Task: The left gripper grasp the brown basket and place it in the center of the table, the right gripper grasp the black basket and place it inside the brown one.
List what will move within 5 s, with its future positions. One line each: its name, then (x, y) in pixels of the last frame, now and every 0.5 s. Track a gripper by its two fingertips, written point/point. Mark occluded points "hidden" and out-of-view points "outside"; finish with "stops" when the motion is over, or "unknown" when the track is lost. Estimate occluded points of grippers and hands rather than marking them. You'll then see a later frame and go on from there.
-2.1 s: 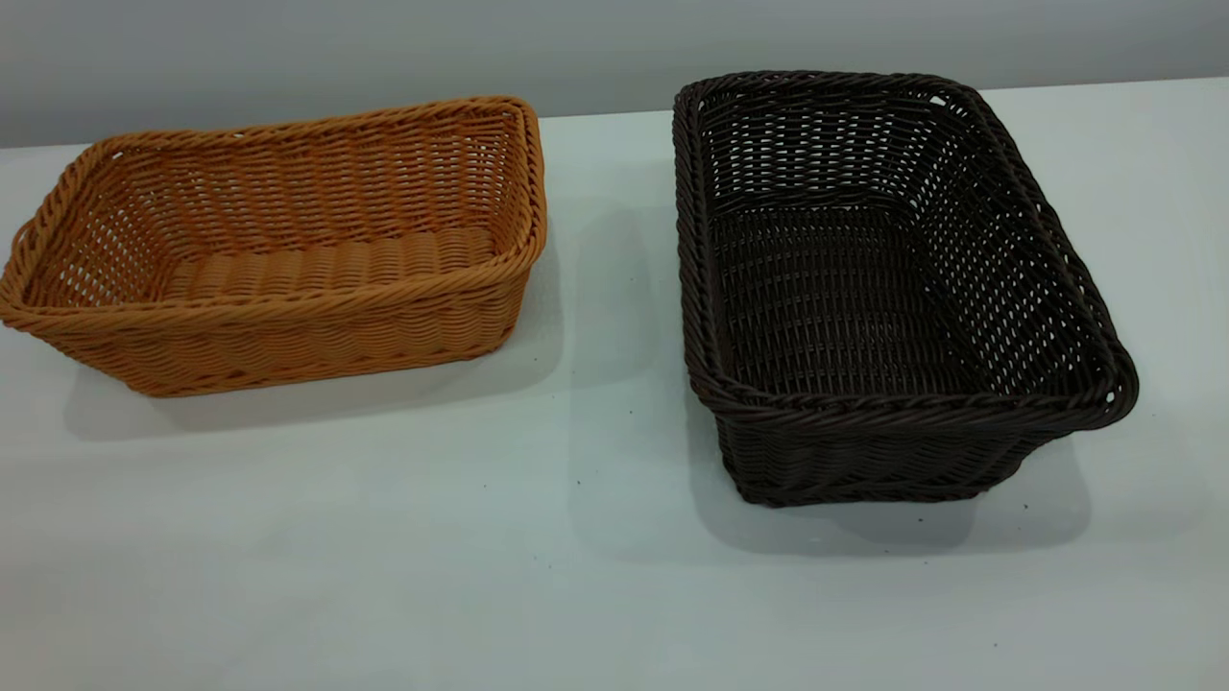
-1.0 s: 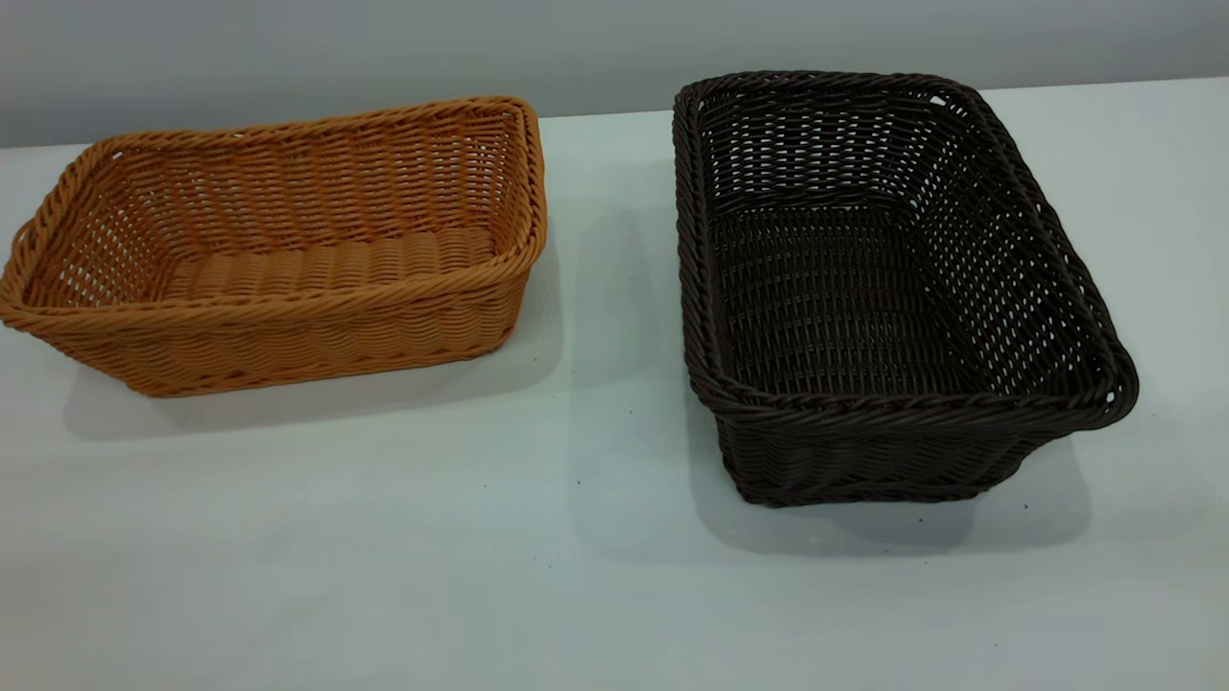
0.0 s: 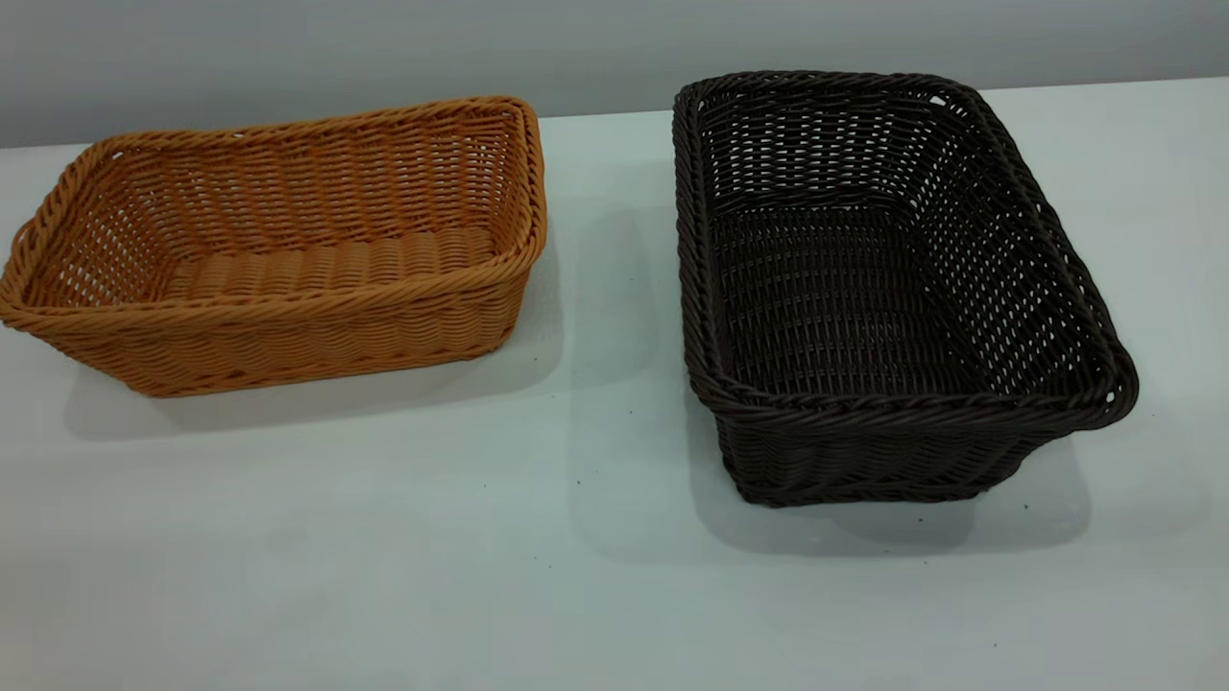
robot's right gripper: outside outside outside outside outside (1009, 152)/(1044, 273) (880, 342)/(911, 441) (815, 344)/(840, 433) (851, 345)/(873, 432) (876, 393)/(897, 476) (877, 444)/(899, 521)

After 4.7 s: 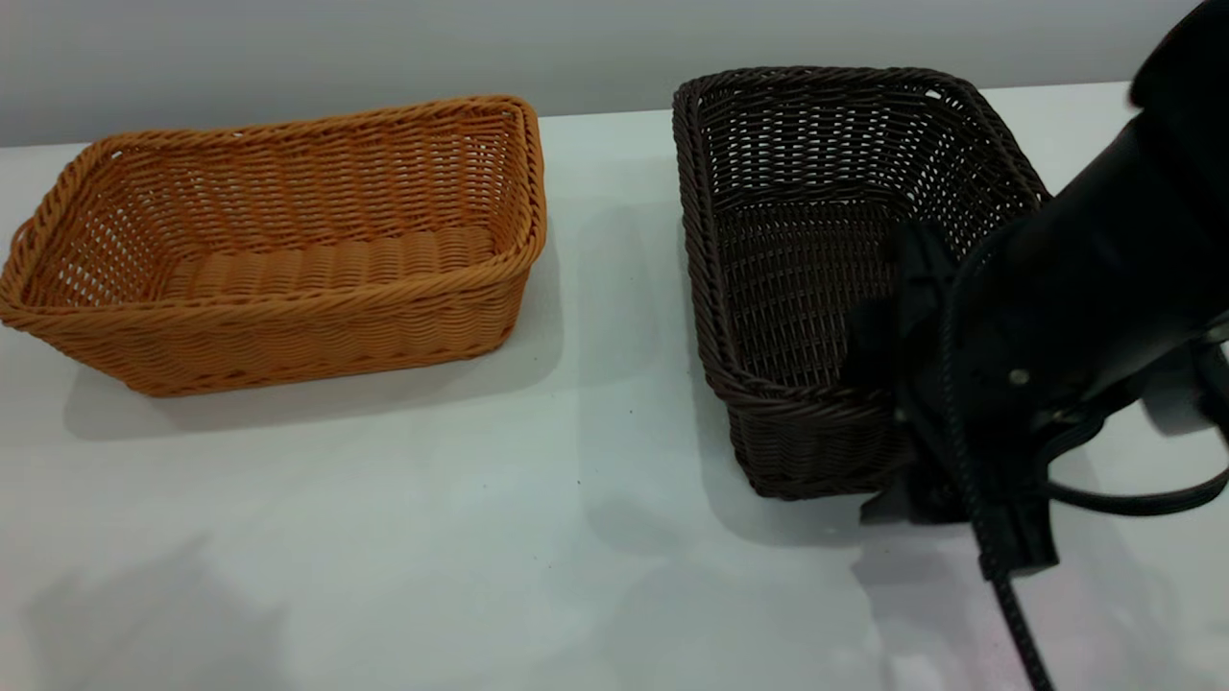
brown wicker basket: (284, 246) (284, 246) (284, 246) (284, 246) (284, 246) (284, 246) (282, 248) (281, 263) (324, 301) (482, 356) (528, 398)
black wicker basket: (891, 278) (889, 280) (916, 280) (890, 239) (865, 214) (841, 193) (841, 154) (902, 69) (887, 17) (901, 4) (899, 4)
robot's left gripper: outside outside outside (80, 242)/(115, 321) (172, 264)/(191, 345) (263, 255)/(273, 335) (268, 310)/(277, 376) (283, 358)/(285, 373) (331, 358)/(331, 374) (496, 446)/(495, 464) (528, 535)/(528, 555)
robot's right gripper: (844, 429)/(866, 510) (888, 455)/(903, 504) (857, 471)/(869, 510) (861, 402)/(880, 440) (876, 327)/(898, 364) (864, 331)/(889, 366) (877, 327)/(904, 361) (955, 187)/(980, 222) (961, 128)/(986, 163) (987, 83)/(1011, 119) (984, 74)/(1007, 109)

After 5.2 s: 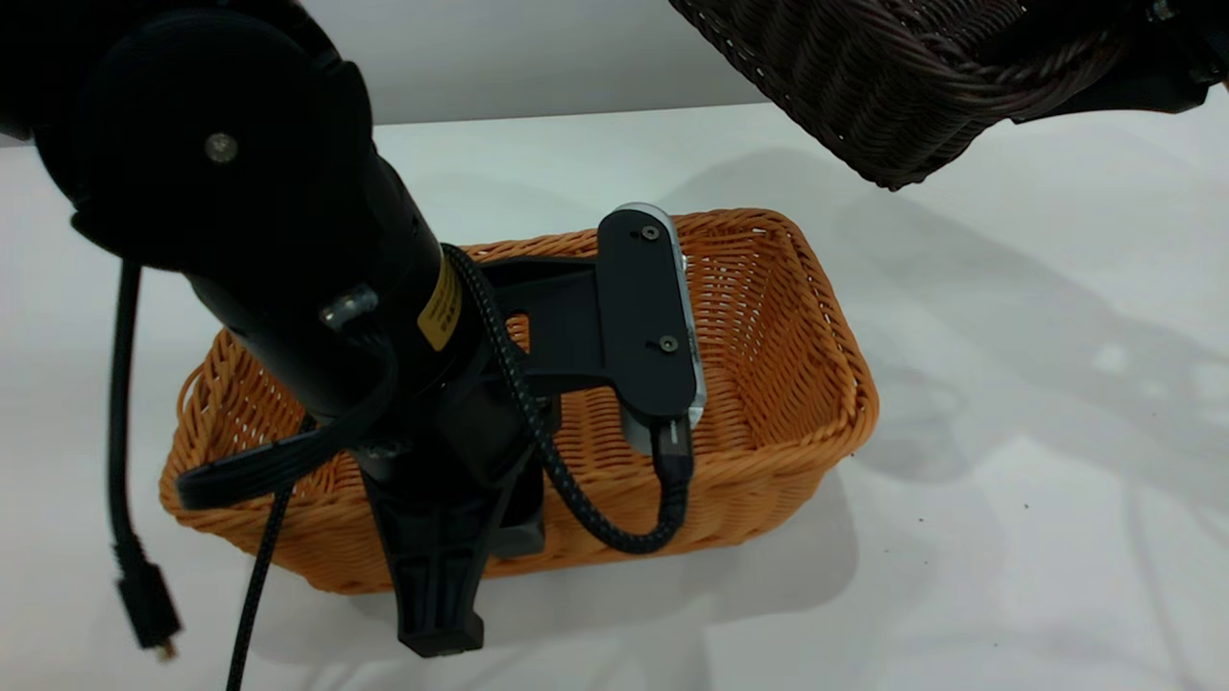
black wicker basket: (899, 4) (898, 4) (882, 5) (834, 17) (718, 74) (533, 154) (474, 175) (492, 221) (495, 239) (497, 280) (508, 306)
robot's left gripper: (528, 534)/(528, 554) (523, 498)/(517, 604) (533, 421)/(516, 561) outside outside outside outside outside outside outside outside
robot's right gripper: (984, 74)/(1007, 109) (991, 79)/(1016, 113) (991, 94)/(1018, 127) (965, 37)/(992, 71) (967, 125)/(999, 156) (837, 162)/(873, 179) (787, 202)/(822, 216) (779, 263)/(813, 275) (788, 269)/(823, 280) (754, 312)/(788, 321) (769, 325)/(803, 331)

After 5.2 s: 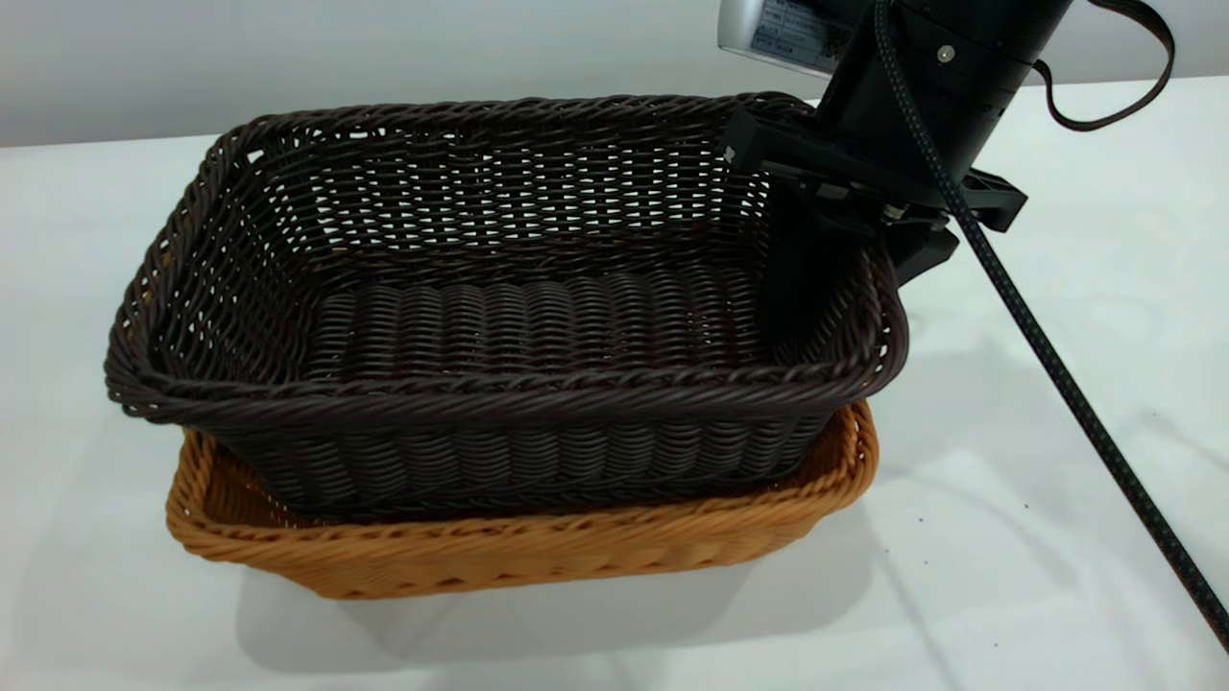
brown wicker basket: (524, 407) (526, 409) (532, 413) (552, 396) (568, 392) (556, 378) (549, 370) stops
black wicker basket: (513, 309) (511, 348) (517, 351) (543, 341) (563, 336) (547, 320) (538, 311) stops
robot's right gripper: (767, 321)/(801, 328) (756, 337)/(822, 350) (740, 334)/(835, 352) (785, 366)/(880, 377) (792, 372)/(884, 379) (743, 251)/(835, 267) (778, 248)/(871, 254) (783, 98)/(881, 105) outside outside outside

